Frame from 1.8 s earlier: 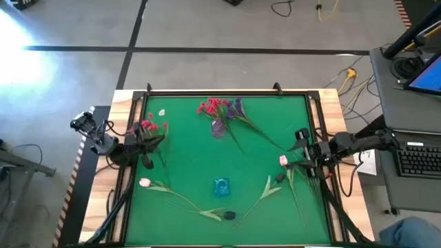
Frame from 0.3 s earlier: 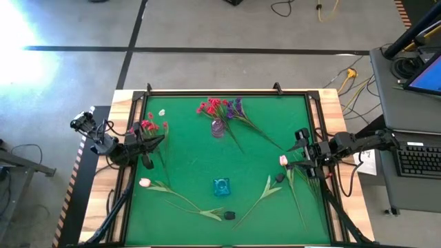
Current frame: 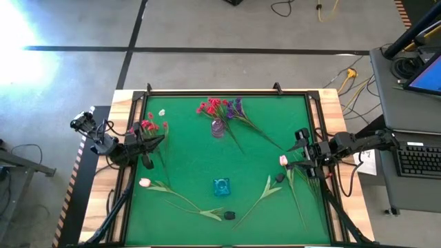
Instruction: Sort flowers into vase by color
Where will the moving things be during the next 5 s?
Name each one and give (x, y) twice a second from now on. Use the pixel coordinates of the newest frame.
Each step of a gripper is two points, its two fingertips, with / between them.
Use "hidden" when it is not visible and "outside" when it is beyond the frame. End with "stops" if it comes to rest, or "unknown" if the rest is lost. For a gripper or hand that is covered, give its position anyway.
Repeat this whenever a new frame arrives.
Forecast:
robot's left gripper: (164, 137)/(164, 137) (164, 137)/(164, 137) (164, 137)/(164, 137) (164, 137)/(164, 137) (164, 137)/(164, 137) (164, 137)/(164, 137) (164, 137)/(164, 137) (164, 137)/(164, 137) (162, 134)/(162, 134) (169, 134)/(169, 134) (181, 145)/(181, 145)
robot's right gripper: (288, 164)/(285, 154) (288, 164)/(285, 154) (288, 164)/(285, 154) (288, 164)/(285, 154) (288, 164)/(285, 154) (288, 164)/(285, 154) (287, 163)/(286, 153) (287, 163)/(286, 154) (287, 136)/(288, 127) stops

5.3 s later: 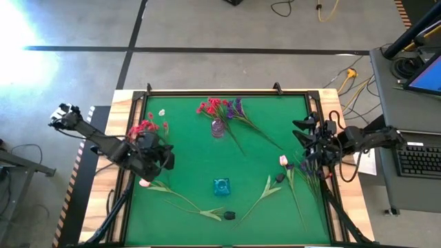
red flower bunch: (151, 141) (151, 141) (151, 141) (151, 141) (151, 140) (152, 140) (160, 138) (171, 137) (186, 139) (185, 149) (180, 148)
robot's left gripper: (173, 147)/(173, 147) (170, 156)/(173, 157) (157, 156)/(167, 156) (157, 155)/(166, 154) (158, 156)/(167, 155) (159, 155)/(165, 154) (165, 155)/(166, 155) (173, 153)/(173, 153) (184, 149)/(184, 149) (175, 165)/(175, 165) (170, 167)/(174, 169)
robot's right gripper: (287, 133)/(287, 125) (276, 139)/(277, 130) (272, 141)/(273, 132) stops

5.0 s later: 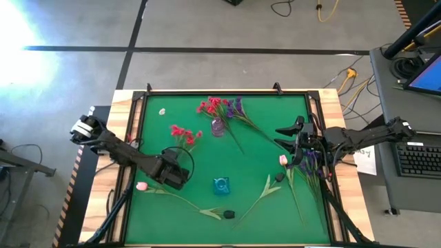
red flower bunch: (180, 148) (179, 148) (179, 148) (179, 148) (180, 148) (182, 149) (185, 146) (190, 137) (201, 122) (197, 110) (198, 87)
robot's left gripper: (170, 167)/(174, 169) (169, 159)/(178, 162) (171, 159)/(179, 163) (171, 159)/(179, 164) (171, 160)/(180, 165) (174, 161)/(181, 164) (177, 161)/(178, 161) (185, 147)/(185, 147) (200, 140)/(200, 140) (204, 115)/(204, 115) (212, 99)/(212, 99)
robot's right gripper: (272, 140)/(273, 132) (272, 140)/(273, 132) (272, 140)/(273, 132) (272, 140)/(273, 132) (272, 140)/(273, 132) (272, 140)/(273, 132) (272, 140)/(273, 132) (272, 141)/(273, 133) (272, 138)/(274, 130) (274, 131)/(277, 122) (274, 130)/(277, 121)

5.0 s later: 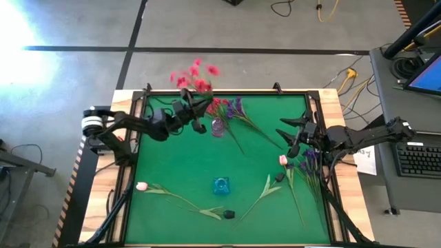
red flower bunch: (198, 87) (205, 90) (207, 90) (208, 90) (206, 98) (205, 102) (206, 99) stops
robot's left gripper: (212, 99)/(212, 99) (217, 100)/(217, 100) (217, 100)/(217, 100) (217, 101)/(218, 101) (215, 103)/(217, 108) (211, 109)/(215, 117) (202, 115)/(206, 123) (195, 130)/(197, 138) (196, 141)/(198, 147) (202, 148)/(204, 155) (200, 163)/(202, 170)
robot's right gripper: (274, 130)/(277, 121) (274, 131)/(277, 122) (274, 131)/(277, 122) (274, 131)/(277, 122) (274, 131)/(277, 122) (274, 131)/(277, 122) (273, 130)/(276, 122) (263, 129)/(267, 121) (259, 127)/(264, 120) (257, 128)/(262, 122) (261, 147)/(266, 143)

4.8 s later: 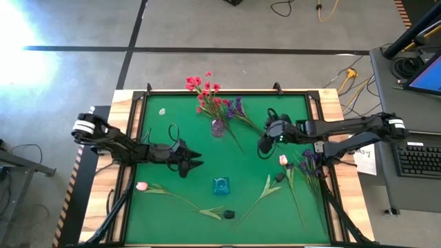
pink tulip: (291, 184) (291, 184) (291, 184) (291, 184) (291, 184) (290, 183) (287, 176) (274, 155) (258, 133) (238, 112) (236, 97)
robot's left gripper: (202, 157)/(203, 163) (192, 164)/(194, 172) (191, 158)/(194, 167) (191, 156)/(194, 165) (191, 156)/(194, 165) (191, 155)/(194, 163) stops
robot's right gripper: (258, 135)/(263, 129) (272, 171)/(278, 169) (296, 180)/(303, 176) (290, 184)/(300, 178) (287, 185)/(295, 179) (289, 183)/(291, 182) (292, 179)/(292, 179) (281, 160)/(281, 159) (255, 135)/(255, 134) (238, 110)/(238, 110) (234, 97)/(234, 97)

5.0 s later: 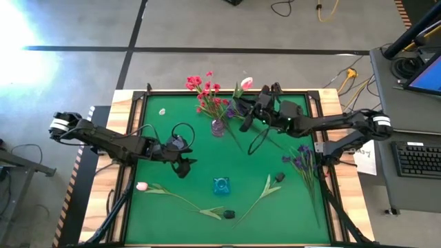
pink tulip: (236, 97) (233, 97) (231, 98) (230, 99) (229, 100) (229, 100) (228, 101) (228, 101) (227, 102) (219, 103) (215, 103)
robot's right gripper: (234, 97)/(234, 97) (232, 97)/(232, 97) (232, 97)/(232, 97) (229, 100)/(229, 100) (229, 101)/(229, 100) (228, 103)/(229, 100) (226, 108)/(230, 101) (225, 106)/(228, 102) (224, 103)/(225, 102) (216, 106)/(217, 105) (217, 102)/(217, 102)

